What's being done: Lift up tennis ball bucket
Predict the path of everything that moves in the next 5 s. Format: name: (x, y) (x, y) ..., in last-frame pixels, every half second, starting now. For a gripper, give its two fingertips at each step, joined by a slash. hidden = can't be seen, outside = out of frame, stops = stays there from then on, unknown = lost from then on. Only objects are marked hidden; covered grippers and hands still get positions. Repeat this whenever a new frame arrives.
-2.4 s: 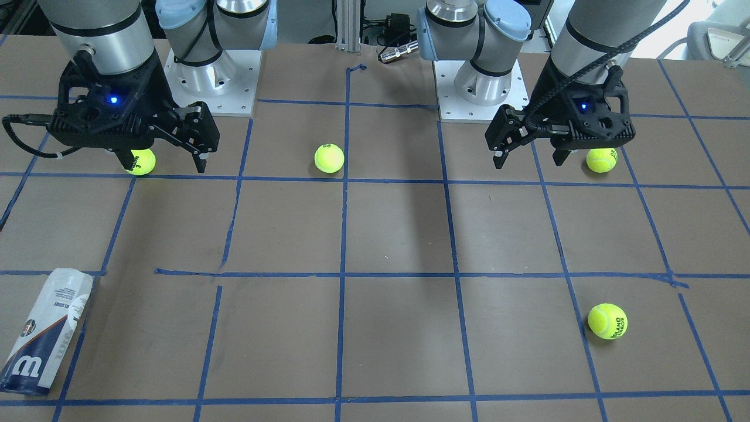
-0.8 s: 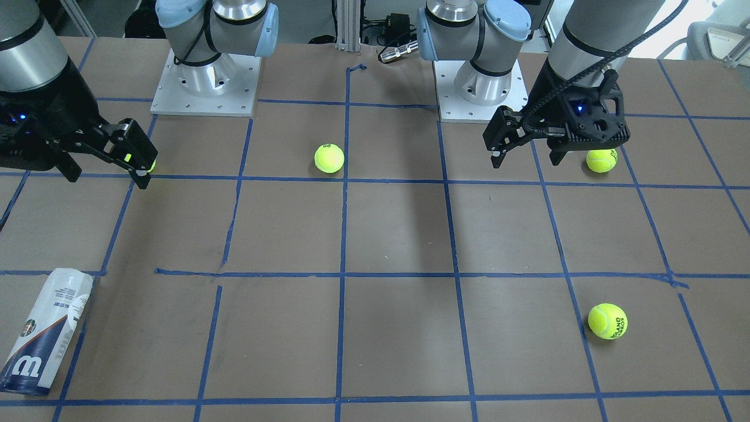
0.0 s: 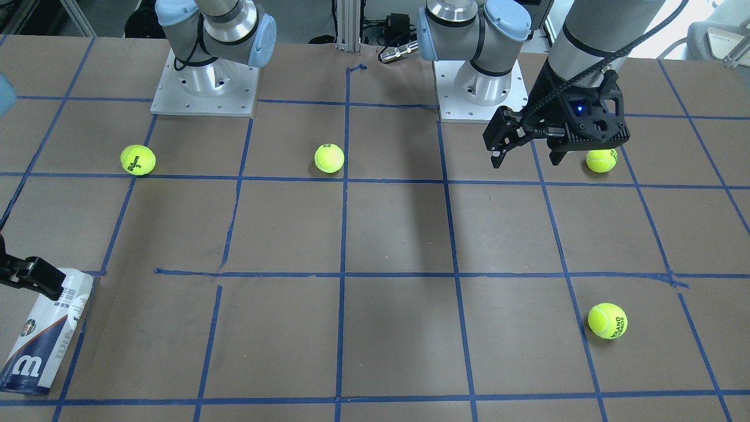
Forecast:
white and blue tennis ball can: (48, 332) (48, 332) (48, 332) (48, 332) (48, 332) (48, 331) (48, 331) (66, 333) (129, 340) (207, 330) (296, 310)
robot's left gripper: (550, 162)/(496, 165) (549, 162)/(496, 165) (549, 162)/(496, 165) (551, 162)/(497, 165) (561, 164)/(508, 168) (580, 164)/(526, 170) (620, 163)/(566, 169) (634, 160)/(579, 167) (635, 160)/(580, 166) (644, 160)/(589, 167) (644, 160)/(590, 166)
robot's right gripper: (56, 295)/outside (59, 333)/(4, 327) (66, 343)/(14, 338) (74, 343)/(24, 339) (79, 340)/(31, 336) (80, 340)/(37, 336) (76, 341)/(37, 337) (70, 340)/(36, 338) (136, 343)/(97, 353) (256, 332)/(223, 356) (350, 307)/(329, 336)

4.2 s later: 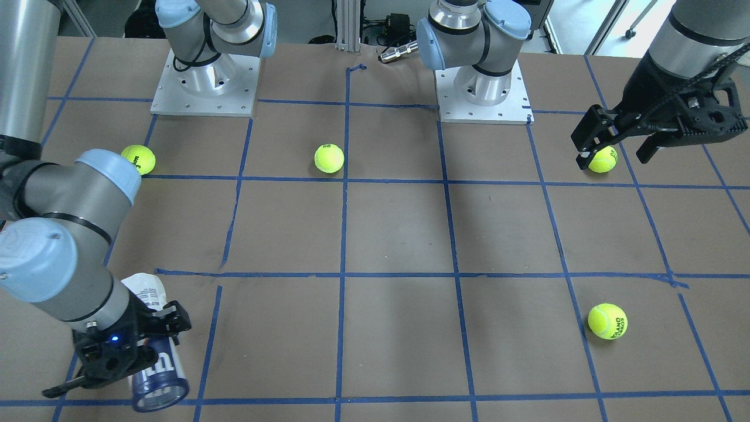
white and blue tennis ball can: (152, 342) (241, 322) (329, 302) (383, 287) (399, 278) (414, 269) stops
robot's left gripper: (638, 160)/(583, 166) (645, 160)/(591, 167) (644, 160)/(590, 166) (642, 160)/(588, 167) (642, 160)/(588, 166) (642, 160)/(588, 167) (640, 160)/(587, 166) (639, 160)/(586, 166) (639, 160)/(586, 166) (628, 161)/(576, 165) (599, 176)/(552, 176)
robot's right gripper: (180, 340)/(143, 356) (299, 326)/(270, 353) (371, 296)/(356, 325) (406, 267)/(403, 296) (420, 256)/(422, 285) (419, 258)/(422, 287) (417, 258)/(420, 289) (416, 254)/(418, 291) (415, 252)/(415, 289) (384, 234)/(373, 275) (312, 191)/(281, 234)

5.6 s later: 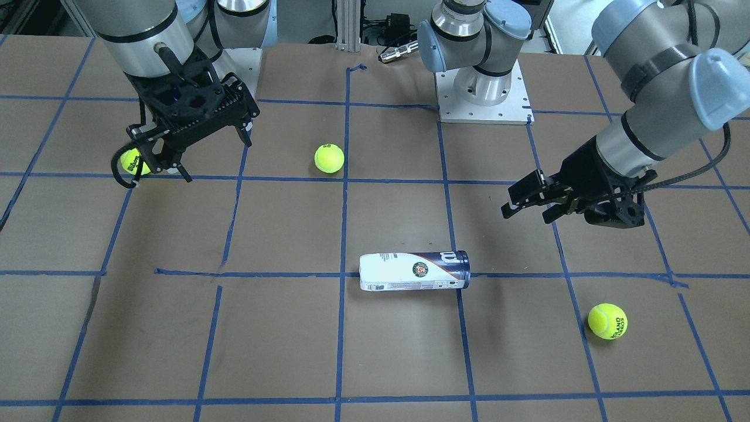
white and blue tennis ball can: (415, 271) (415, 271) (415, 271) (415, 271) (414, 273) (413, 275) (430, 282) (448, 288) (453, 302) (457, 317) (461, 316)
robot's left gripper: (542, 218)/(504, 213) (508, 248)/(476, 241) (492, 260)/(463, 252) (473, 266)/(447, 258) (461, 263)/(437, 255) (454, 266)/(447, 264) (459, 274)/(453, 273) (458, 270)/(458, 270) (457, 277)/(457, 277) (446, 294)/(446, 294) (458, 285)/(422, 283)
robot's right gripper: (247, 145)/(192, 177) (213, 125)/(144, 135) (190, 110)/(122, 107) (188, 108)/(121, 102) (193, 110)/(126, 105) (191, 117)/(123, 112) stops

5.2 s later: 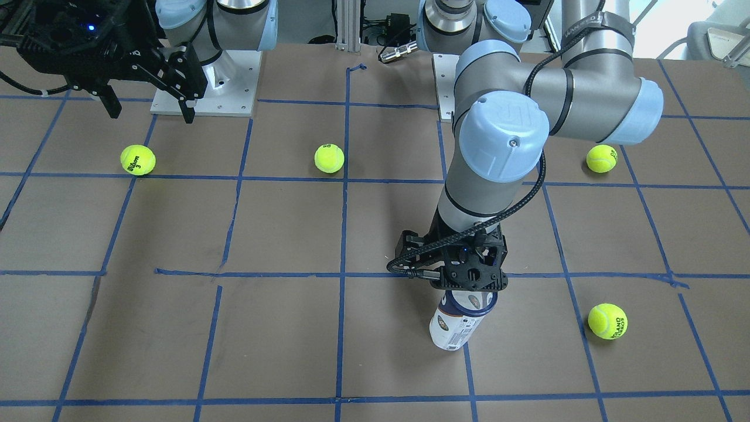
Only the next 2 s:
robot's left gripper: (463, 277)/(416, 275) (476, 241)/(419, 239) (529, 214)/(469, 214) (578, 182)/(518, 181) (574, 162)/(515, 160)

